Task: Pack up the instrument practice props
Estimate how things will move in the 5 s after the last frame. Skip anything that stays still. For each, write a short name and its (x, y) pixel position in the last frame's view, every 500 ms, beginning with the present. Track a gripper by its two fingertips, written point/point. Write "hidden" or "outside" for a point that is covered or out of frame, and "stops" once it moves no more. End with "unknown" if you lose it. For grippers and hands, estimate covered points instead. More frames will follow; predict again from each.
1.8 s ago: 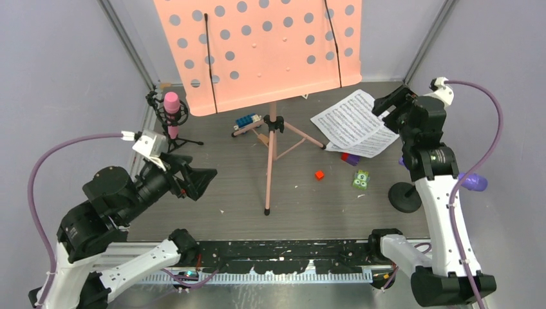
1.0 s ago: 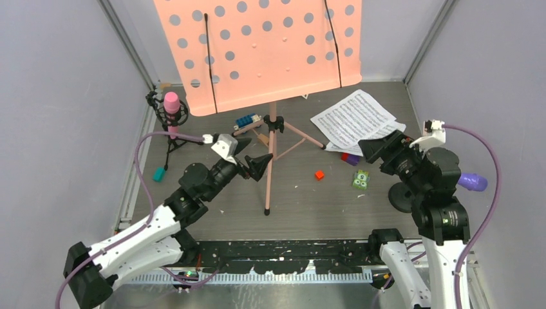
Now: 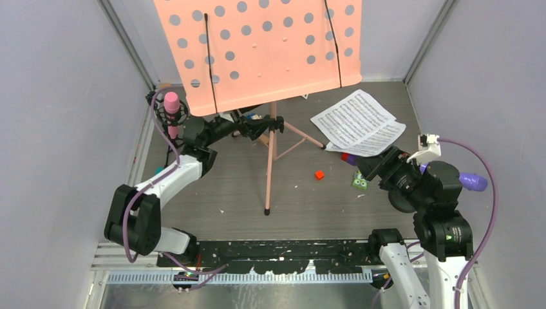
robot's left gripper: (264, 101)/(274, 118) (274, 104)/(279, 116) (275, 109)/(279, 118) (277, 113)/(279, 117) stops
robot's right gripper: (357, 158)/(374, 165) (357, 160)/(374, 166) (357, 161)/(374, 167) (357, 161)/(374, 168) (347, 159)/(362, 166) (329, 136)/(332, 145) (298, 123)/(299, 135) (290, 120)/(289, 134) (283, 123)/(282, 133) stops

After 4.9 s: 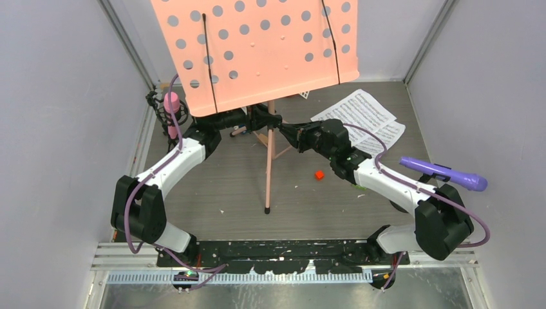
robot's right gripper: (281, 126)/(281, 130) (279, 123)/(279, 132) (278, 125)/(278, 129) (277, 125)/(278, 128) (273, 126)/(275, 125) (276, 130)/(279, 127) (280, 131)/(281, 127) (282, 130)/(282, 126) (286, 139)/(290, 116) (299, 148)/(323, 138) (287, 131)/(296, 146)

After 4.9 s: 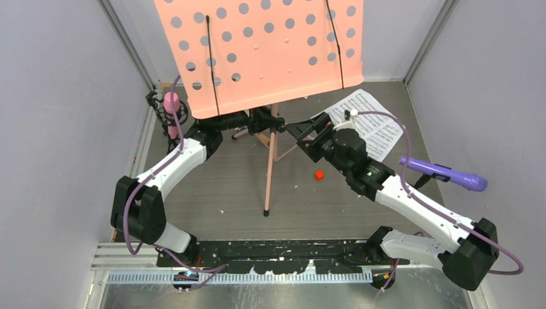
robot's right gripper: (287, 127)/(298, 142) (287, 132)/(289, 145) (284, 128)/(284, 135) (284, 128)/(284, 129) (283, 127)/(284, 127) (281, 128)/(282, 127) (280, 130)/(281, 129) (281, 131)/(281, 130) (282, 131)/(281, 129) (286, 142)/(286, 134) (299, 137)/(316, 126)

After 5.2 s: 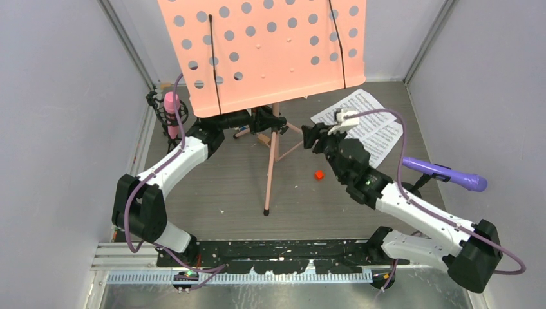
robot's left gripper: (281, 116)/(282, 120) (281, 116)/(282, 120) (281, 116)/(282, 120) (281, 116)/(282, 120) (281, 116)/(282, 120) (280, 115)/(283, 121) (279, 111)/(286, 128) (276, 105)/(286, 127) (250, 117)/(268, 136) (249, 144)/(265, 158) (262, 155)/(274, 167)
robot's right gripper: (305, 126)/(319, 125) (291, 131)/(297, 135) (284, 130)/(290, 135) (294, 130)/(301, 135) (310, 148)/(321, 152) (323, 163)/(335, 166) (327, 169)/(341, 172) (330, 171)/(344, 174) (320, 159)/(336, 158) (302, 152)/(318, 141) (294, 140)/(304, 129)

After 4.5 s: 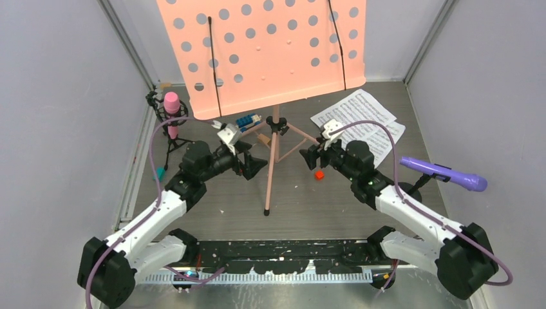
pink music stand: (264, 64) (264, 64) (264, 65) (264, 66) (267, 70) (273, 73) (278, 75) (276, 78) (279, 83) (284, 87) (292, 79)
robot's left gripper: (252, 147)/(267, 161) (263, 156)/(275, 167) (270, 161)/(277, 167) (274, 165)/(277, 167) (268, 165)/(270, 167) (268, 162)/(270, 165) (273, 158)/(275, 161) (275, 158)/(277, 161) (262, 155)/(277, 173) (257, 162)/(273, 182) (266, 144)/(280, 166)
robot's right gripper: (301, 150)/(316, 139) (293, 139)/(303, 128) (292, 132)/(297, 126) (291, 132)/(295, 127) (290, 139)/(294, 135) (287, 145)/(290, 141) (281, 147)/(283, 144) (281, 147)/(284, 144) (280, 152)/(283, 149) stops

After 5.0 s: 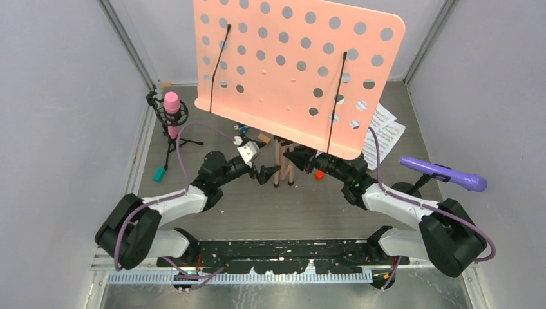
pink music stand: (292, 79) (288, 79) (291, 77) (293, 73) (282, 69) (273, 65) (273, 61) (264, 62) (277, 69) (284, 86) (282, 96)
robot's left gripper: (266, 144)/(280, 166) (285, 145)/(293, 168) (292, 157)/(294, 166) (292, 156)/(294, 165) (290, 155)/(293, 164) (288, 155)/(292, 163) (284, 159)/(288, 167) (268, 174)/(274, 181) (262, 175)/(269, 181) (260, 170)/(269, 174) (257, 173)/(266, 176)
robot's right gripper: (284, 153)/(286, 150) (282, 156)/(284, 152) (282, 155)/(284, 152) (288, 162)/(301, 144) (275, 156)/(291, 141) (267, 143)/(283, 130) (262, 138)/(272, 129) (252, 147)/(260, 141) (255, 143)/(266, 141) (265, 139)/(277, 141) (263, 142)/(275, 145)

